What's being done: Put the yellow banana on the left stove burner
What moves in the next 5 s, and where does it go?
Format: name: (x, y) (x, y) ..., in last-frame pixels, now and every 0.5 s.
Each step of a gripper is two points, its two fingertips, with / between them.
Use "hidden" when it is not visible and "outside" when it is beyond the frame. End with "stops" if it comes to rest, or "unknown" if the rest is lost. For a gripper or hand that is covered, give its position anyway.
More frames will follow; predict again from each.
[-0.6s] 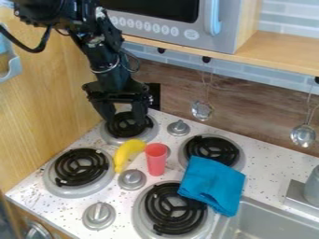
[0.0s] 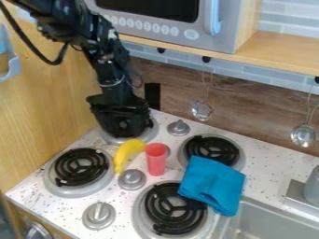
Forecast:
yellow banana: (127, 152) (127, 152) (127, 152) (127, 151) (127, 149) (134, 146) (136, 145) (137, 144) (139, 143) (140, 143) (117, 145)
red plastic cup: (157, 159) (157, 159) (157, 159) (157, 159) (157, 159) (157, 159) (157, 159) (160, 160) (167, 161) (174, 162) (175, 163)
black robot gripper: (113, 133)/(140, 135) (104, 138)/(132, 141) (96, 142)/(123, 146) (93, 147)/(118, 151) (93, 154)/(117, 155) (98, 149)/(122, 150) (100, 152)/(123, 154) (105, 155)/(124, 159) (111, 158)/(125, 162) (117, 162)/(127, 164) (95, 167)/(104, 170)

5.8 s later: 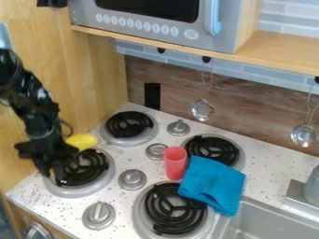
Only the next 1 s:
black robot gripper: (47, 177)/(59, 180) (46, 178)/(66, 180) (49, 171)/(75, 172)

